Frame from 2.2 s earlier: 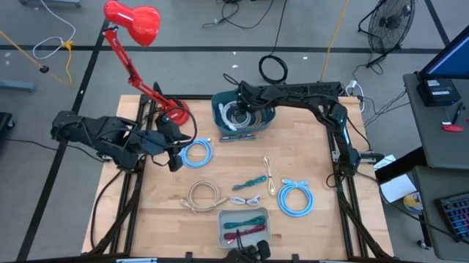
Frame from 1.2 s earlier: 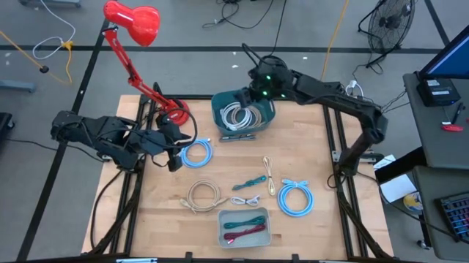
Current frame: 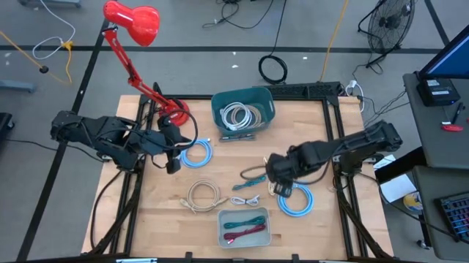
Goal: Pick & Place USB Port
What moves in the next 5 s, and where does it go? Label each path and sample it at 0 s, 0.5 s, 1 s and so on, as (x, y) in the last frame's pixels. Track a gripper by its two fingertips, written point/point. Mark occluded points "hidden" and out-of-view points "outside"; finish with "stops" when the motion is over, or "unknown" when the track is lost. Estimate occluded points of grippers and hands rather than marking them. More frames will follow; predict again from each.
large blue cable coil: (295, 198) (295, 198) (295, 199) (295, 199) (296, 199) (296, 197) (296, 195) (295, 191) (294, 187) (294, 183) (280, 158)
robot's right gripper: (281, 180)/(284, 172) (299, 185)/(300, 177) (298, 193)/(299, 185) (296, 194)/(297, 186) (296, 191)/(298, 183) (298, 185)/(299, 178) (295, 181)/(297, 173) (297, 184)/(300, 176) (296, 183)/(297, 180) (298, 179)/(300, 178) (293, 160)/(294, 160)

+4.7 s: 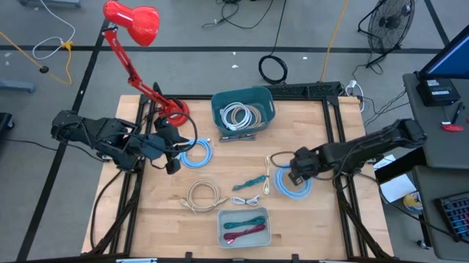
large blue cable coil: (293, 181) (270, 142) (246, 98) (240, 104) (248, 106) (255, 108) (252, 110) (249, 113) stops
robot's right gripper: (303, 174)/(304, 173) (280, 140)/(281, 140) (257, 98)/(258, 98) (251, 104)/(252, 104) (265, 105)/(267, 105) (266, 107)/(268, 107) (264, 106)/(265, 105) (256, 109)/(258, 109) (259, 108)/(260, 108) (260, 108)/(262, 107) (261, 108)/(267, 105)

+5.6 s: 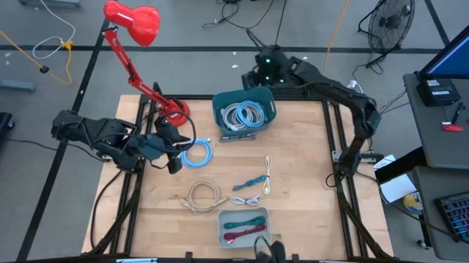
teal bundled cable: (250, 183) (250, 183) (250, 183) (250, 183) (250, 183) (249, 182) (245, 175) (245, 177) (242, 209) (241, 220) (239, 217)
robot's left gripper: (191, 140)/(193, 144) (198, 140)/(199, 144) (218, 158)/(219, 162) (226, 165)/(227, 169) (228, 162)/(229, 165) (227, 167)/(229, 170) (227, 168)/(228, 171) (224, 167)/(226, 170) (217, 178)/(218, 182) (208, 196)/(209, 200) (198, 202)/(199, 206)
robot's right gripper: (244, 80)/(249, 78) (239, 121)/(240, 117) (259, 170)/(259, 163) (265, 179)/(264, 172) (256, 183)/(255, 177) (256, 187)/(255, 181) (252, 178)/(252, 175) (251, 181)/(251, 180) (250, 219)/(250, 219) (246, 234)/(246, 234) (246, 215)/(246, 215)

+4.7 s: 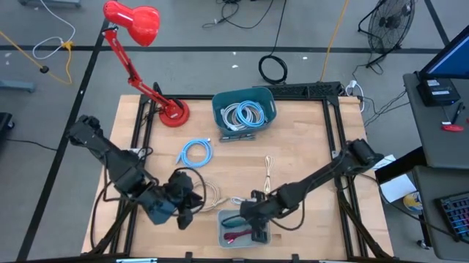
robot's left gripper: (203, 200)/(204, 204) (196, 203)/(197, 207) (195, 203)/(197, 207) (195, 203)/(197, 207) (195, 204)/(196, 208) (195, 204)/(196, 208) (196, 202)/(197, 206) (204, 183)/(206, 187) (193, 150)/(195, 153) (179, 140)/(186, 147) (185, 140)/(191, 146)
robot's right gripper: (247, 224)/(247, 224) (246, 215)/(246, 215) (248, 217)/(248, 216) (248, 220)/(248, 220) (247, 221)/(247, 220) (247, 221)/(248, 215) (236, 190)/(237, 183) (259, 161)/(262, 156) (270, 156)/(273, 151) (271, 154)/(275, 150) (272, 151)/(275, 147)

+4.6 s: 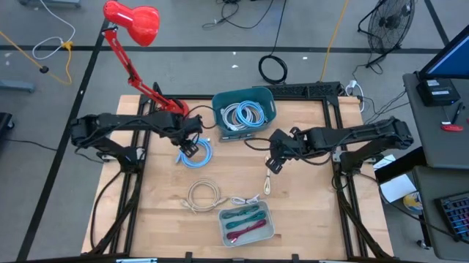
small blue cable coil: (196, 153) (198, 153) (201, 154) (204, 155) (229, 120) (235, 112) (240, 107) (235, 111) (232, 113) stops
robot's left gripper: (180, 141)/(186, 147) (185, 141)/(191, 147) (189, 147)/(191, 149) (198, 146)/(199, 147) (221, 104)/(223, 105) (232, 103)/(233, 104) (235, 97)/(236, 98) (230, 100)/(231, 102) (226, 102)/(227, 103) (225, 103)/(228, 106) (232, 94)/(235, 98)

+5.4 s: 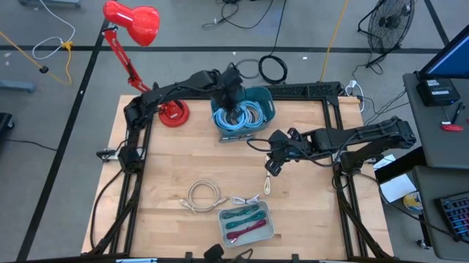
robot's left gripper: (233, 108)/(234, 109) (232, 118)/(233, 118) (241, 116)/(241, 116) (243, 112)/(243, 112) (245, 113)/(245, 113) (246, 110)/(246, 110) (240, 117)/(240, 117) (244, 114)/(244, 114) (250, 112)/(250, 112) (247, 112)/(247, 112) (242, 102)/(242, 102)

